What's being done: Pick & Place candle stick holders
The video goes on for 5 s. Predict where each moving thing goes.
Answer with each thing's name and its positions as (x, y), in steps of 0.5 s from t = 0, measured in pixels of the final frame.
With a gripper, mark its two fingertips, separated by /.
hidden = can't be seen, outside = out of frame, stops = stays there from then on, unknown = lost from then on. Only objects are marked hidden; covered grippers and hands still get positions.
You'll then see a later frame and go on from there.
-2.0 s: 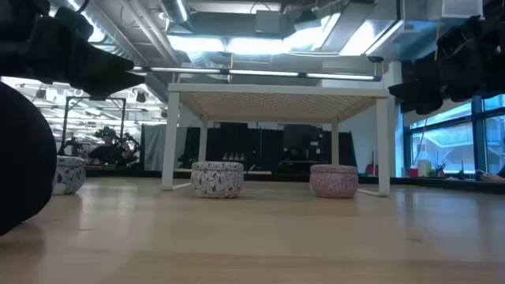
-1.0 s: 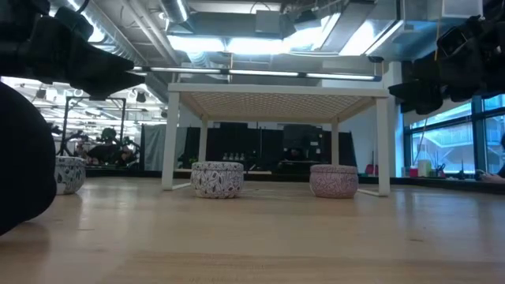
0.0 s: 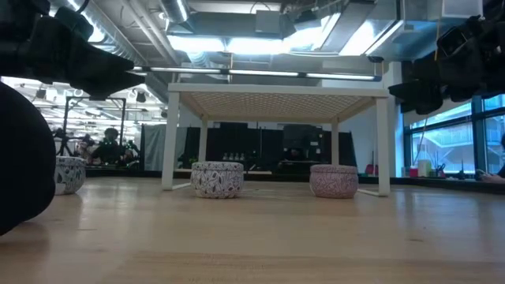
robot's right gripper: (408, 74)/(388, 90) (408, 74)/(388, 90) (408, 74)/(388, 90) (408, 74)/(388, 90) (408, 74)/(388, 90) (408, 74)/(388, 90) (408, 74)/(388, 90) (411, 3)/(393, 29) outside outside outside

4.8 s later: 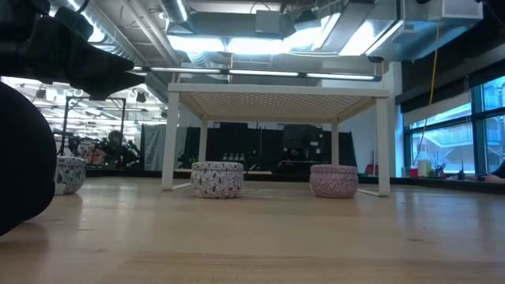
robot's right gripper: outside outside outside outside/(348, 37) (302, 94)/(330, 123) (342, 121)/(376, 133) (338, 143)/(370, 148) (337, 141)/(361, 142) (324, 162)/(353, 152) (311, 157)/(347, 147) (314, 168)/(358, 163)

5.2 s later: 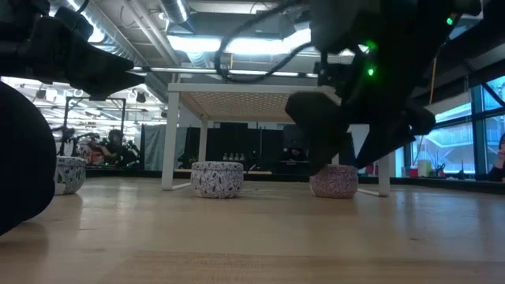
pink speckled candle holder: (334, 181) (334, 181) (334, 181) (328, 181) (309, 180) stops
robot's left gripper: (143, 79)/(132, 67) (143, 79)/(132, 67) (143, 79)/(132, 67) (143, 79)/(132, 67) (143, 79)/(132, 67) (143, 78)/(132, 63) (142, 82)/(131, 60) (141, 84)/(129, 62) (140, 90)/(128, 69) stops
robot's right gripper: (311, 173)/(356, 168) (308, 193)/(353, 186) (306, 194)/(351, 188) (311, 196)/(348, 192) (315, 196)/(342, 192) (312, 197)/(339, 194) (312, 200)/(346, 194) (293, 177)/(338, 172) (288, 170)/(332, 166) (279, 175)/(321, 171) (281, 182)/(321, 175)

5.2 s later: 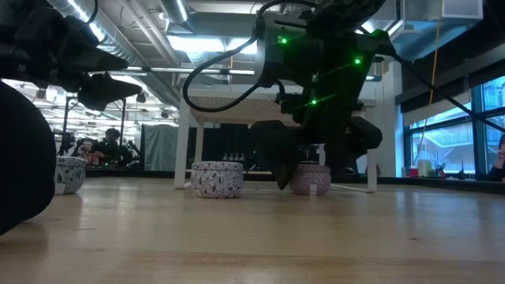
pink speckled candle holder: (309, 180) (306, 180) (303, 180) (303, 180) (303, 180) (302, 180) (302, 180) (306, 179) (320, 168) (325, 104) (320, 44)
robot's left gripper: (140, 87)/(126, 65) (141, 54)/(122, 22) (138, 51)/(115, 17) (138, 51)/(115, 17) (139, 46)/(116, 12) (139, 39)/(118, 6) (140, 39)/(118, 5) (140, 40)/(118, 6) (140, 40)/(119, 6) (139, 40)/(118, 6) (139, 75)/(120, 39)
robot's right gripper: (281, 186)/(323, 179) (274, 188)/(314, 180) (269, 192)/(309, 183) (273, 197)/(314, 191) (271, 197)/(312, 191) (271, 196)/(312, 190) (275, 197)/(313, 193) (278, 201)/(310, 197) (298, 192)/(328, 189) (295, 116)/(319, 126) (299, 43)/(319, 55)

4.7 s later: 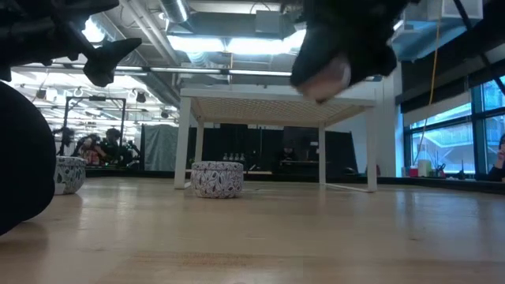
pink speckled candle holder: (323, 76) (318, 28) (318, 19) (318, 18) (317, 17) (317, 18) (318, 19) (310, 45) (283, 71) (269, 76) (269, 88)
robot's left gripper: (139, 40)/(117, 5) (137, 96)/(121, 66) (141, 65)/(137, 61) (183, 82)/(183, 82) (202, 109)/(202, 109) (196, 129)/(196, 129) (192, 139)/(192, 139) (193, 57)/(192, 57) (173, 16)/(173, 16) (166, 11)/(166, 11) (164, 11)/(164, 10)
robot's right gripper: (295, 84)/(316, 98) (296, 32)/(316, 44) (296, 30)/(316, 41) (296, 32)/(316, 40) (294, 32)/(315, 39) (295, 33)/(316, 40) (295, 33)/(316, 40) (294, 61)/(316, 61) (259, 82)/(278, 85) (249, 82)/(267, 88) (253, 95)/(271, 101)

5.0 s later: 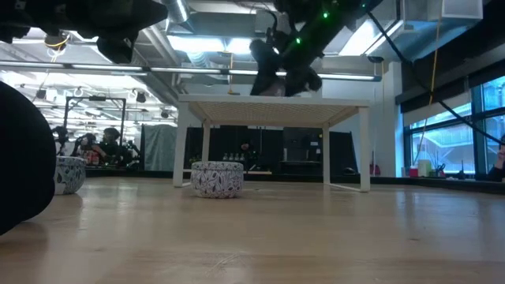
robot's left gripper: (164, 11)/(164, 10) (164, 10)/(164, 10) (164, 11)/(164, 11) (164, 11)/(164, 11) (163, 9)/(163, 9) (163, 9)/(162, 9) (162, 8)/(162, 8) (161, 5)/(161, 5) outside outside outside
robot's right gripper: (253, 95)/(271, 101) (254, 107)/(273, 111) (253, 109)/(274, 111) (250, 108)/(272, 110) (244, 103)/(266, 107) (245, 103)/(267, 106) (250, 84)/(273, 89) (254, 27)/(274, 40) outside outside outside

